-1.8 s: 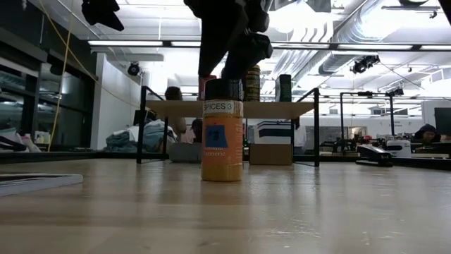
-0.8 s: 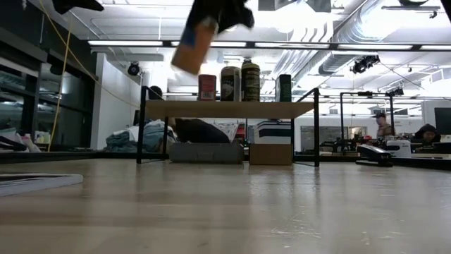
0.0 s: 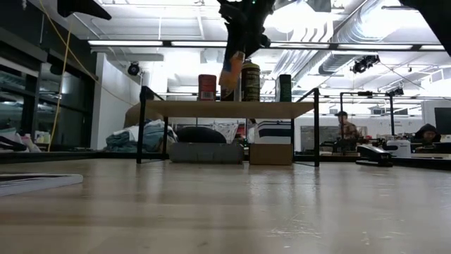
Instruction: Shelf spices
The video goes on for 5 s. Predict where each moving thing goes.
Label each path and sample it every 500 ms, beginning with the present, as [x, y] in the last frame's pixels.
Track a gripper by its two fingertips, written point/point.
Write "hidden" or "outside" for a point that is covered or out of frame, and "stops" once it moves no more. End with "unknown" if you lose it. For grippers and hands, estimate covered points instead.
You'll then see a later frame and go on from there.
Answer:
orange turmeric spice bottle: [233, 64] [232, 78] [232, 78] [228, 78] [219, 78] [209, 78] [200, 79] [192, 80] [192, 80] [183, 81] [182, 81]
robot's left gripper: [112, 18]/outside [117, 24]/[124, 7] [117, 24]/[124, 8] [124, 16]/outside [123, 12]/outside [123, 12]/outside [123, 14]/outside [122, 14]/[129, 1] stops
robot's right gripper: [226, 59]/[235, 64] [221, 56]/[230, 61] [223, 27]/[230, 32] [244, 73]/[244, 73] [219, 69]/[219, 69] [226, 70]/[226, 70] [207, 82]/[207, 82] [183, 70]/[183, 70] [201, 70]/[201, 70] [186, 74]/[186, 74] [172, 62]/[172, 62]

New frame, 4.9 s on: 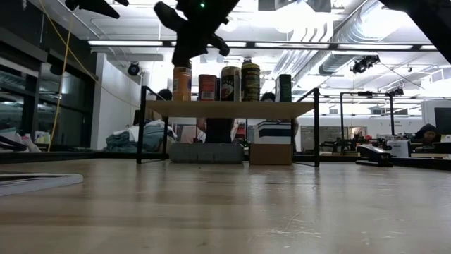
robot's left gripper: [120, 16]/[128, 4] [120, 16]/[129, 4] [120, 16]/[129, 5] outside outside [132, 2]/[131, 1] [137, 28]/[137, 28] [144, 54]/[144, 54] [127, 114]/[127, 114] [121, 124]/[121, 124] [119, 82]/[119, 81]
robot's right gripper: [174, 63]/[174, 63] [181, 67]/[181, 67] [169, 51]/[169, 51] outside outside outside [257, 45]/[257, 45] [294, 98]/[294, 98] [312, 137]/[312, 137] [319, 151]/[319, 151] [331, 119]/[331, 119]

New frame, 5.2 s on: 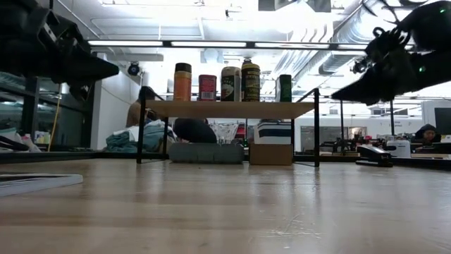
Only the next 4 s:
robot's left gripper: [118, 71]/[118, 71] [115, 51]/[115, 51] [115, 56]/[115, 56] stops
robot's right gripper: [330, 99]/[330, 99] [348, 45]/[348, 45] [351, 45]/[351, 45] [359, 59]/[359, 59] stops

